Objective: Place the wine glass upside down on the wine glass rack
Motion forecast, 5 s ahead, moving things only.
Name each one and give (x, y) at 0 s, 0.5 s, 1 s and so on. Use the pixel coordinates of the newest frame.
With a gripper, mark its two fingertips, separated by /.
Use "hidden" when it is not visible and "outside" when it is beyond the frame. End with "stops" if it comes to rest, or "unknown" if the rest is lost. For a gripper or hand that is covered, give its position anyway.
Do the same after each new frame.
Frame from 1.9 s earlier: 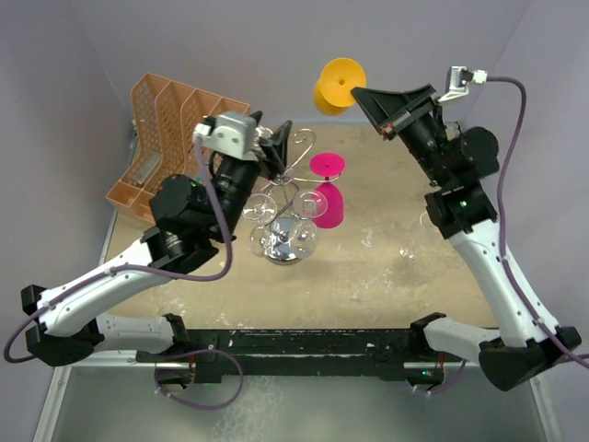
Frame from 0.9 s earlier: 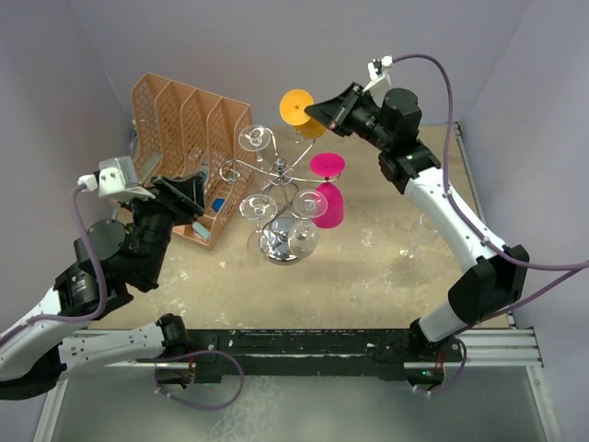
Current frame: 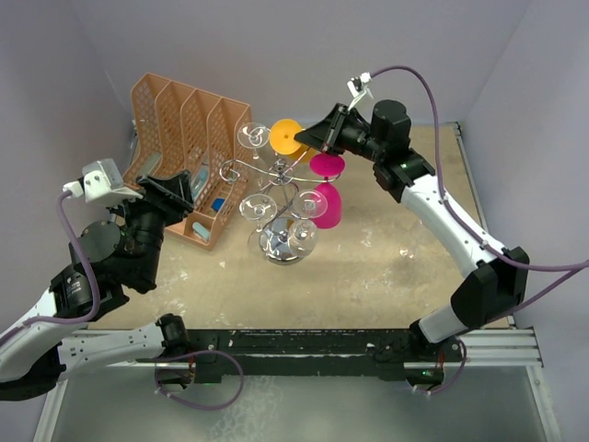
yellow wine glass: (294, 144) (297, 150) (309, 146) (310, 149) (306, 153) (302, 156) stops
robot's left gripper: (170, 177)/(187, 170) (168, 178)/(185, 170) (167, 179)/(184, 171) (167, 179)/(183, 171) (165, 180)/(181, 172) (163, 181)/(179, 173) (165, 188)/(184, 182) (186, 202)/(204, 199) (185, 202)/(203, 198) (191, 199)/(210, 196) (188, 198)/(207, 195)
robot's right gripper: (296, 136)/(296, 136) (302, 143)/(302, 143) (318, 134)/(318, 134) (316, 129)/(316, 129) (307, 126)/(315, 128) (312, 119)/(325, 123) (369, 142)/(386, 148) (412, 200)/(427, 211) (428, 209)/(435, 217) (430, 206)/(438, 216) (421, 211)/(431, 221)

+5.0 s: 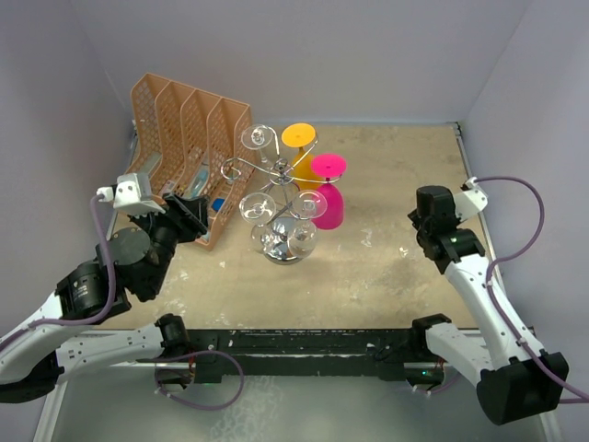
clear wine glass: (421, 233) (420, 229) (419, 208) (428, 174) (423, 159) (406, 163) (394, 168) (390, 161) (327, 135) (221, 129) (195, 160)
robot's left gripper: (188, 198)/(207, 195) (188, 197)/(206, 194) (216, 188)/(234, 190) (290, 160)/(305, 162) (371, 171)/(382, 167) (375, 163)/(383, 153) (378, 153)/(380, 148) (375, 139)/(375, 138) (314, 110)/(314, 110) (209, 106)/(210, 106) (173, 139)/(174, 139)
robot's right gripper: (422, 211)/(432, 221) (424, 215)/(425, 215) (431, 202)/(431, 202) (451, 171)/(451, 171) (451, 171)/(451, 171) (436, 177)/(436, 177) (427, 183)/(428, 183) (424, 189)/(427, 183) (412, 180)/(424, 165) (377, 145)/(390, 134) (324, 123)/(330, 116)

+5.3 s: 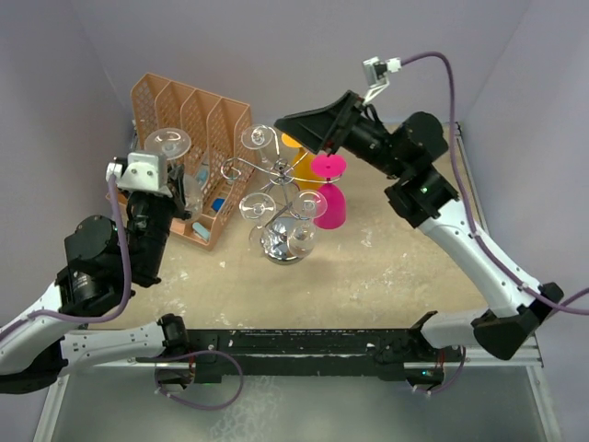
clear wine glass: (179, 179) (182, 181) (185, 183) (186, 186) (185, 190) (181, 192) (181, 194) (181, 200) (185, 201) (192, 202) (226, 191)
robot's left gripper: (178, 162)/(180, 162) (175, 168)/(177, 168) (189, 171)/(190, 171) (196, 174)/(198, 175) (186, 182)/(205, 190) (135, 199)/(151, 200) (135, 195)/(140, 189) (168, 198)/(172, 196) (178, 198)/(178, 198) (184, 199)/(185, 199) (223, 190)/(223, 190)
robot's right gripper: (278, 121)/(285, 117) (237, 137)/(245, 135) (226, 140)/(233, 142) (199, 160)/(204, 160) (190, 175)/(190, 175) (187, 179)/(187, 179) (186, 183)/(186, 183) (184, 190)/(184, 190) (186, 191)/(191, 191) (219, 178)/(231, 177) (261, 177)/(272, 174)

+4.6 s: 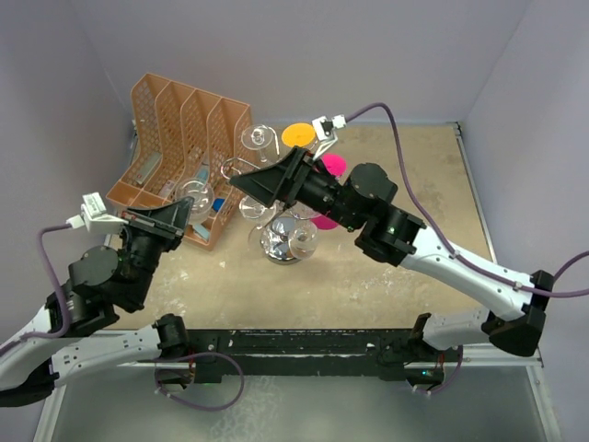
clear wine glass: (195, 202) (237, 187) (241, 180) (244, 172) (237, 167) (229, 169) (229, 178) (229, 184) (230, 190) (234, 187) (233, 185)
robot's left gripper: (192, 198)/(192, 197) (231, 188)/(231, 187) (243, 175)/(243, 175) (250, 157)/(250, 157) (234, 151)/(234, 150) (221, 156)/(221, 155) (221, 166)/(222, 166) (222, 170)/(223, 169) (223, 176)/(225, 174) (221, 179)/(232, 170) (158, 199)/(176, 189)
robot's right gripper: (233, 178)/(245, 175) (266, 177)/(277, 174) (276, 177)/(285, 173) (280, 176)/(289, 172) (280, 177)/(288, 173) (278, 180)/(286, 177) (275, 180)/(284, 179) (277, 179)/(286, 180) (281, 179)/(290, 181) (305, 182)/(317, 187) (380, 188)/(399, 199)

